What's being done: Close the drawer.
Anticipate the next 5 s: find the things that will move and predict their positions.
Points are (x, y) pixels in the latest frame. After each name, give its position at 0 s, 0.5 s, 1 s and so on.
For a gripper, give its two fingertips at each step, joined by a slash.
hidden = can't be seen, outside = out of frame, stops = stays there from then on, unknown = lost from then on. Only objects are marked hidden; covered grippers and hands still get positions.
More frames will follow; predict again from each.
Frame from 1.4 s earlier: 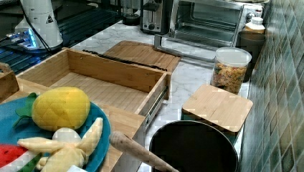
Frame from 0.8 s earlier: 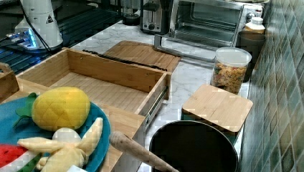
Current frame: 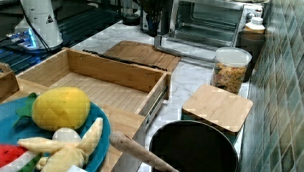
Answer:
wooden drawer with black handle: (97, 84) (97, 84) (97, 84) (97, 84) (92, 88) (85, 93) (77, 101) (65, 113) (53, 125) stops
black robot gripper: (152, 36)/(155, 37) (147, 48)/(151, 49) (143, 61)/(146, 62) (140, 66)/(144, 67) (136, 70)/(139, 70) (131, 74)/(135, 75) (123, 82)/(127, 83) (113, 94)/(117, 96) (102, 106)/(107, 108) stops

